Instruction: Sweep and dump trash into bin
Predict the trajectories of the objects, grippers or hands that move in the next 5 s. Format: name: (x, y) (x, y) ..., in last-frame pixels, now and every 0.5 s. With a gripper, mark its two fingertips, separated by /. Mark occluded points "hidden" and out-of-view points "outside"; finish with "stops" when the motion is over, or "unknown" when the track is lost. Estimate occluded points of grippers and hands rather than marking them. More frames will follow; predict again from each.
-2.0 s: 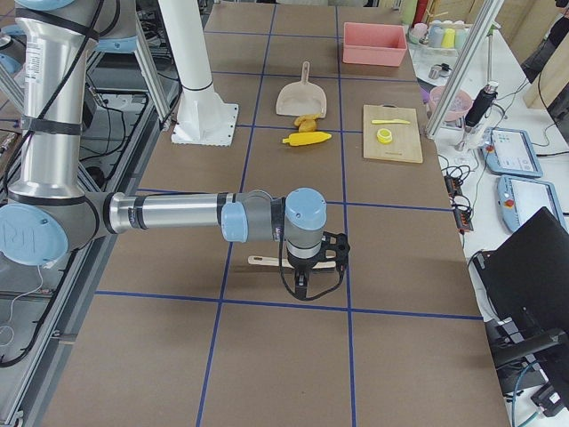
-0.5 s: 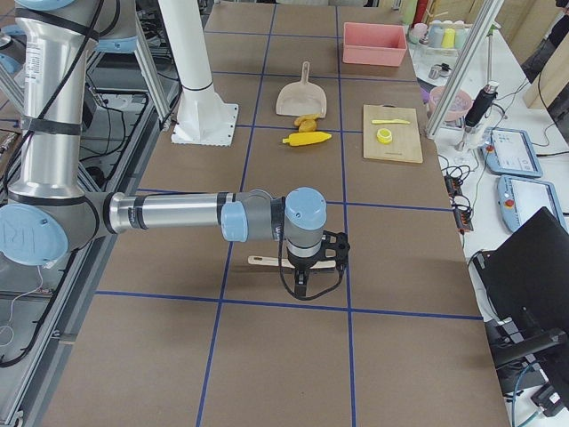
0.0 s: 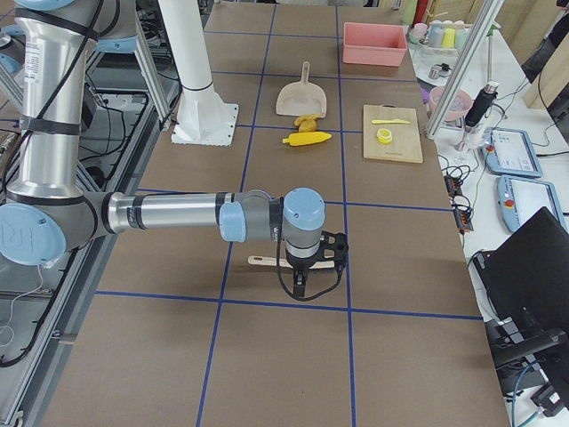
robot's left gripper: outside (315, 4)/(304, 10) (311, 24)/(297, 29) (312, 27)/(298, 33) (306, 38)/(290, 43) (305, 48)/(288, 52) (307, 56)/(289, 59) (310, 63)/(292, 65) (310, 69)/(293, 72) (309, 72)/(292, 74) (310, 76)/(294, 79)
robot's right gripper: (302, 260)/(299, 291) (301, 261)/(298, 292) (300, 261)/(298, 291) (293, 251)/(294, 281) (273, 249)/(274, 277) (275, 248)/(278, 273) (274, 247)/(277, 271) (268, 247)/(270, 272) (263, 251)/(264, 273) (263, 258)/(263, 271) (265, 257)/(266, 270)

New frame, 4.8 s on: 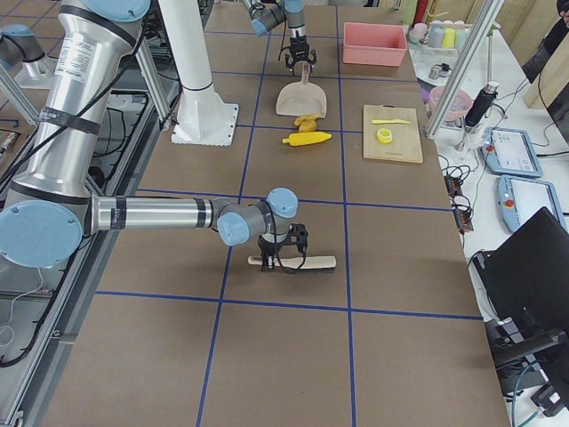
beige hand brush with black bristles: (293, 263) (293, 264) (295, 262) (311, 236) (326, 211) (333, 188) (327, 169) (320, 151) (313, 140) (306, 140) (298, 141)
robot's right gripper: (263, 257)/(264, 269) (266, 259)/(267, 271) (269, 264)/(269, 271) (273, 261)/(274, 268) (292, 233)/(293, 240) (311, 184)/(313, 190) (308, 157)/(310, 162) (301, 142)/(301, 147) (288, 135)/(288, 139) (279, 136)/(279, 141) (276, 137)/(276, 141)

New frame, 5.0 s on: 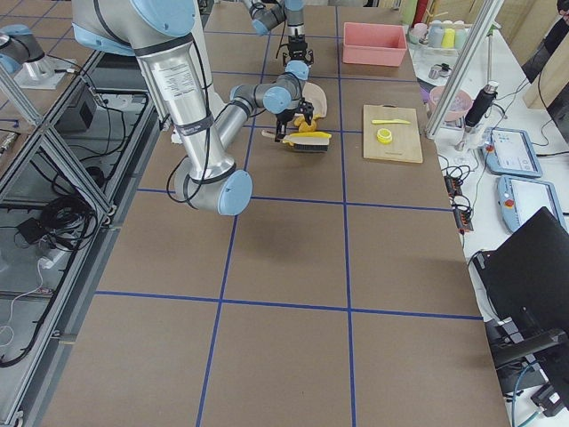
beige hand brush with black bristles: (298, 141) (299, 133) (297, 125) (294, 116) (292, 109) (291, 103) (292, 101) (296, 107) (304, 117) (312, 128) (313, 141)
yellow toy corn cob: (308, 138) (308, 132) (308, 124) (307, 116) (307, 111) (307, 106) (306, 105) (308, 107) (312, 108) (316, 108) (320, 119)
brown toy potato: (308, 126) (309, 123) (309, 115) (309, 107) (310, 102) (311, 98) (312, 96) (313, 96) (314, 96) stops
tan toy ginger root: (307, 118) (306, 117) (304, 111) (302, 103) (302, 99) (303, 95) (303, 93) (303, 93) hidden hidden hidden
robot's right gripper: (277, 136)/(277, 141) (279, 127)/(278, 132) (278, 117)/(278, 122) (274, 112)/(274, 117) (271, 105)/(270, 111) (270, 98)/(270, 103) (271, 92)/(270, 97) (274, 93)/(273, 98) (284, 99)/(283, 105) (290, 119)/(290, 124) (293, 149)/(293, 154)

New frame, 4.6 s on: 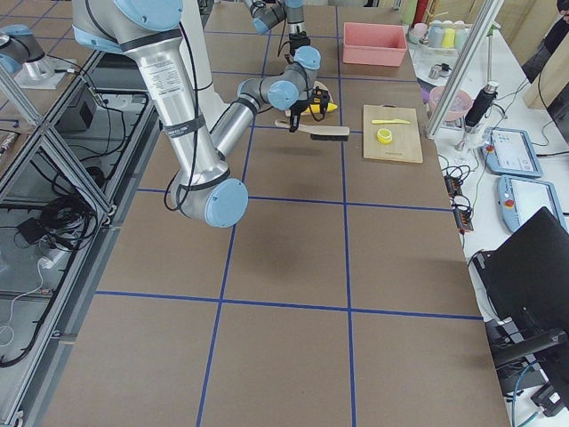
beige hand brush with black bristles: (314, 131) (312, 145) (311, 158) (310, 167) (314, 162) (318, 158) (317, 150) (312, 139) (307, 130) (305, 122) (305, 115)
yellow toy corn cob: (317, 109) (321, 123) (326, 137) (330, 148) (331, 148) (332, 148) (330, 143) (325, 132) (321, 124) (318, 118) (317, 112)
robot's right gripper: (291, 125)/(291, 130) (293, 157)/(293, 162) (291, 169)/(291, 175) (286, 166)/(287, 171) (296, 166)/(298, 170) (301, 161)/(303, 165) (296, 150)/(298, 154) (291, 138)/(292, 142) (285, 130)/(287, 134) (284, 122)/(286, 126) (284, 116)/(285, 121)

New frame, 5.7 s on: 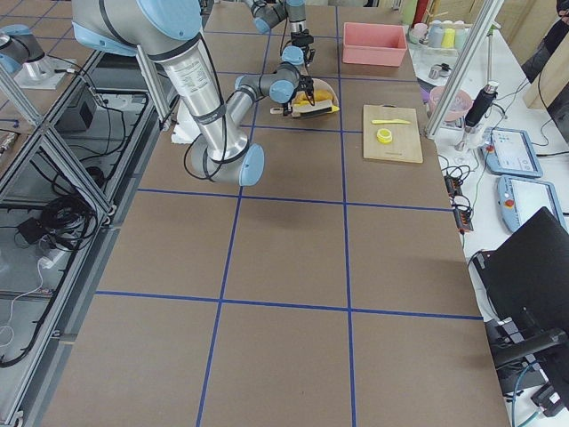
beige hand brush with black bristles: (303, 109) (302, 107) (301, 105) (300, 103) (300, 102) (299, 100) (298, 98) (297, 95) stops
robot's right gripper: (283, 110)/(285, 115) (283, 109)/(284, 114) (283, 103)/(283, 108) (282, 103)/(282, 108) (279, 101)/(280, 105) (279, 98)/(280, 103) (279, 97)/(279, 102) (277, 93)/(277, 98) stops

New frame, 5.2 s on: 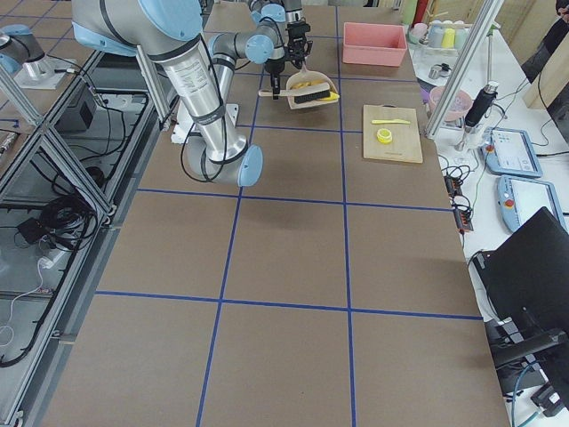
beige hand brush with black bristles: (296, 93) (303, 105) (310, 118) (314, 139) (310, 179) (311, 210) (310, 236) (306, 250) (304, 258) stops
beige dustpan: (310, 86) (317, 67) (324, 48) (331, 27) (339, 4) (346, 6) (350, 10) (348, 15) (347, 18) (350, 15) (354, 12)
yellow toy corn cob: (318, 97) (324, 75) (330, 53) (336, 29) (344, 6) (351, 8) (358, 15) (361, 32) (363, 43) stops
brown toy potato: (318, 87) (325, 67) (331, 46) (338, 23) (343, 1) (350, 1) (356, 8) (365, 28) (373, 41) (381, 43) (389, 45)
tan toy ginger root: (304, 85) (311, 66) (318, 47) (325, 26) (334, 3) (339, 4) (343, 9) (344, 22) (346, 28) (349, 24) (352, 20)
robot's left gripper: (303, 67)/(297, 68) (302, 54)/(296, 55) (307, 38)/(301, 40) (311, 7)/(306, 10) outside outside outside (328, 0)/(324, 4) (324, 0)/(320, 4) outside outside
robot's right gripper: (275, 95)/(275, 99) (280, 101)/(281, 104) (288, 116)/(290, 120) (291, 142)/(292, 146) (285, 177)/(285, 182) (285, 210)/(286, 216) (285, 243)/(285, 249) (279, 253)/(279, 259) (279, 255)/(279, 262) (279, 253)/(280, 260) (280, 247)/(281, 264)

